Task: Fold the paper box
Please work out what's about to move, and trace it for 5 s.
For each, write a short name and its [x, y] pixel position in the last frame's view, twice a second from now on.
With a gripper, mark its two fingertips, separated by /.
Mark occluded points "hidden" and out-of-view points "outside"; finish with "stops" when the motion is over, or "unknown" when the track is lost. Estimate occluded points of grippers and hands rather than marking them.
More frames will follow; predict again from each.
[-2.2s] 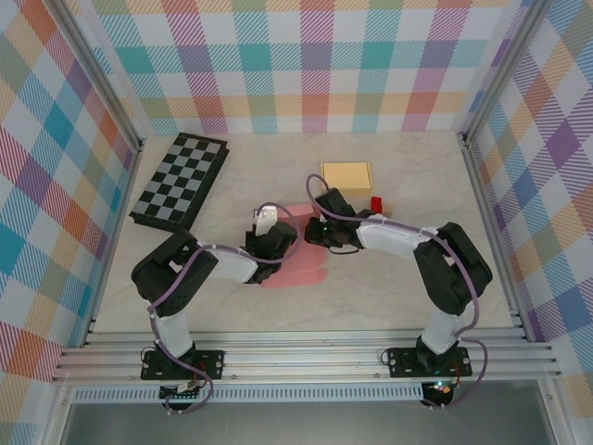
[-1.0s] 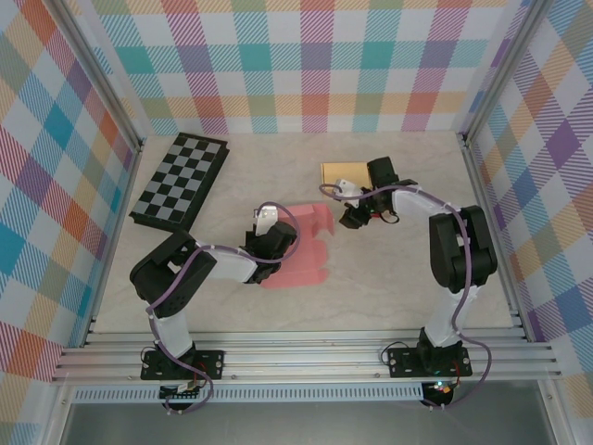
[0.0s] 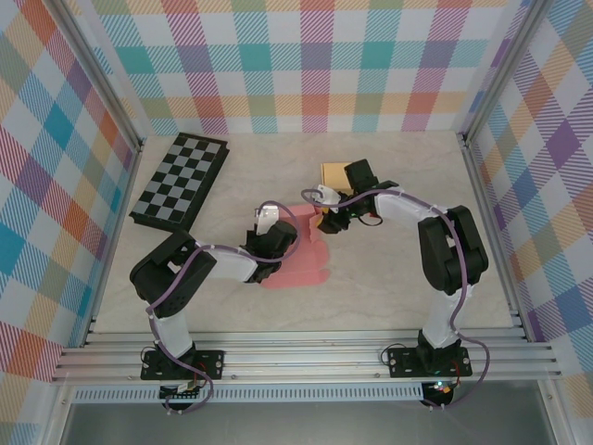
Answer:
pink paper box: [293, 245] [296, 244] [303, 243] [307, 242] [308, 243] [308, 244] [310, 242] [311, 241] [307, 242] [305, 244] [301, 247]
robot's left gripper: [263, 225]/[264, 225] [266, 225]/[268, 225] [270, 223]/[272, 223] [277, 225]/[278, 225] [276, 228]/[278, 228] [275, 227]/[276, 227] [275, 227]/[277, 227] [282, 226]/[283, 226] [276, 226]/[278, 225] [276, 225]/[277, 225] [268, 228]/[269, 228]
robot's right gripper: [316, 226]/[319, 214] [312, 220]/[317, 210] [314, 211]/[320, 206] [326, 209]/[334, 207] [322, 215]/[333, 214] [321, 229]/[333, 227] [328, 222]/[338, 220] [334, 219]/[336, 218] [323, 223]/[330, 223] [329, 217]/[344, 219] [327, 195]/[340, 197]

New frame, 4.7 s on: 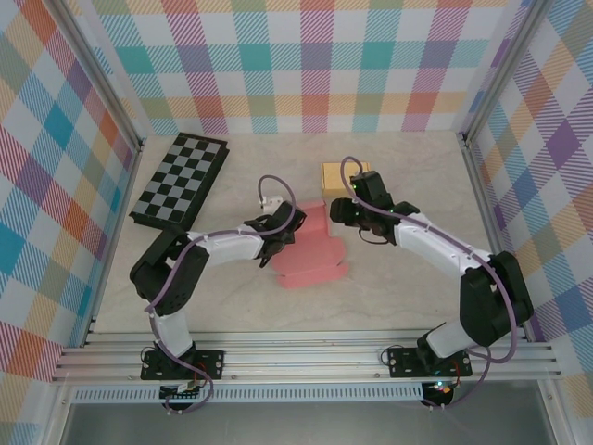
robot's left gripper: [274, 227]/[275, 227] [267, 228]/[268, 228] [268, 228]/[269, 228] [268, 228]/[270, 228] [264, 230]/[281, 229] [257, 231]/[278, 230] [256, 227]/[270, 221] [267, 224]/[272, 221] [265, 221]/[269, 219] [242, 251]/[255, 247] [259, 276]/[272, 271]
robot's right gripper: [335, 210]/[350, 212] [323, 202]/[334, 204] [317, 207]/[326, 209] [317, 211]/[322, 212] [318, 215]/[323, 215] stops

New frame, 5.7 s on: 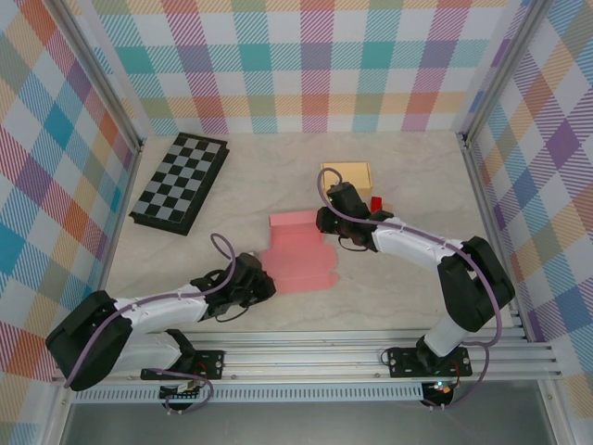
pink paper box: [297, 251] [281, 235] [274, 226] [286, 235] [287, 238] [286, 241] [287, 218] [277, 241] [278, 243] [283, 250] [286, 254]
robot's left gripper: [271, 287]/[273, 287] [263, 263]/[263, 263] [250, 241]/[250, 241] [244, 244]/[244, 244] [243, 247]/[243, 247] [216, 225]/[241, 240] [173, 208]/[206, 200] [201, 206]/[229, 195] [211, 219]/[237, 207] [216, 224]/[242, 212] [223, 234]/[250, 219]
robot's right gripper: [322, 218]/[328, 219] [323, 215]/[339, 217] [306, 210]/[314, 192] [288, 223]/[284, 203] [272, 229]/[268, 220] [279, 228]/[279, 227] [299, 198]/[299, 197] [292, 221]/[292, 221] [301, 235]/[302, 228] [314, 245]/[316, 235] [323, 228]/[330, 210]

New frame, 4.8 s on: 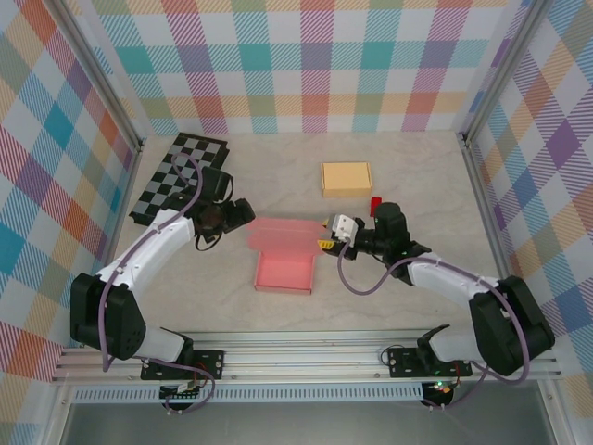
pink paper box: [286, 254] [286, 254] [286, 254] [290, 246] [293, 238] [295, 235] [296, 238] [298, 239] [296, 239] stops
robot's left gripper: [221, 230]/[248, 217] [224, 230]/[250, 214] [225, 228]/[251, 213] [228, 226]/[254, 211] [233, 227]/[258, 211] [247, 216]/[271, 199] [271, 221]/[294, 206] [274, 227]/[292, 216] [275, 225]/[278, 223] [270, 233]/[288, 219] [271, 229]/[289, 216]
robot's right gripper: [318, 241]/[322, 226] [332, 191]/[361, 170] [309, 230]/[315, 203] [301, 237]/[300, 221] [301, 233]/[301, 232] [308, 214]/[308, 213] [309, 216]/[309, 216] [308, 224]/[308, 223] stops

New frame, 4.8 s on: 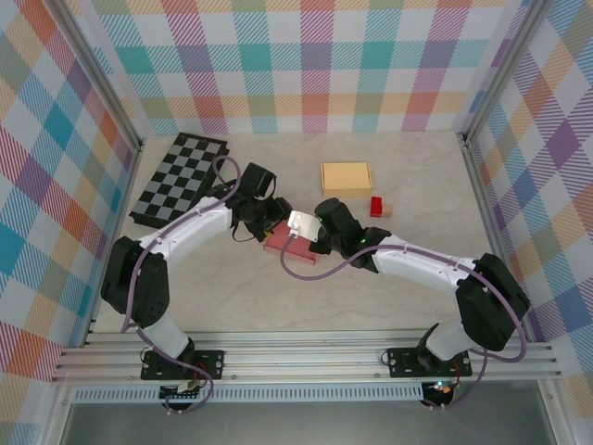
pink paper box: [293, 240] [291, 240] [291, 239] [293, 237] [296, 235] [295, 234] [294, 231] [292, 226] [290, 229] stops
robot's left gripper: [274, 232]/[290, 218] [258, 224]/[278, 215] [270, 225]/[288, 215] [279, 222]/[287, 217] [285, 218]/[287, 217] [279, 219]/[282, 217] [277, 211]/[280, 208] [273, 206]/[276, 202] [272, 210]/[275, 207] [270, 217]/[272, 213] [269, 212]/[272, 208]
robot's right gripper: [307, 226]/[307, 226] [306, 229]/[306, 228] [306, 230]/[306, 229] [306, 232]/[306, 231] [302, 243]/[309, 225] [320, 223]/[353, 218] [324, 254]/[341, 234] [312, 221]/[320, 214] [308, 222]/[316, 221] [300, 227]/[314, 227] [293, 222]/[307, 224]

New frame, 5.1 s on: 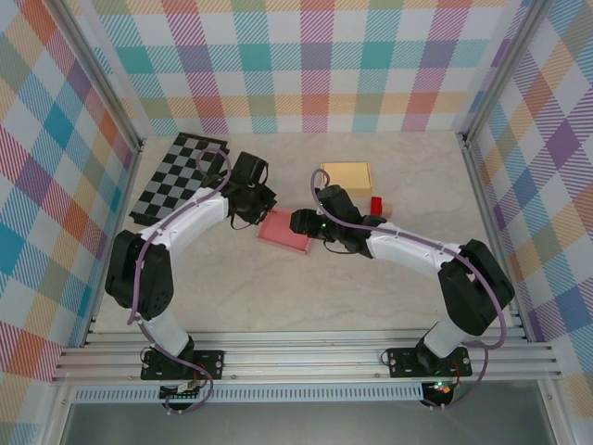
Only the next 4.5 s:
robot's left gripper: [270, 211]/[272, 208] [268, 220]/[271, 217] [255, 237]/[266, 229] [245, 242]/[262, 232] [242, 243]/[262, 233] [241, 254]/[262, 245] [242, 252]/[262, 244] [247, 244]/[267, 234] [250, 243]/[276, 226] [253, 251]/[278, 232]
robot's right gripper: [292, 222]/[305, 224] [294, 229]/[308, 231] [299, 241]/[316, 241] [302, 231]/[321, 230] [295, 227]/[316, 224] [303, 238]/[323, 234] [301, 238]/[321, 234] [295, 237]/[313, 233] stops

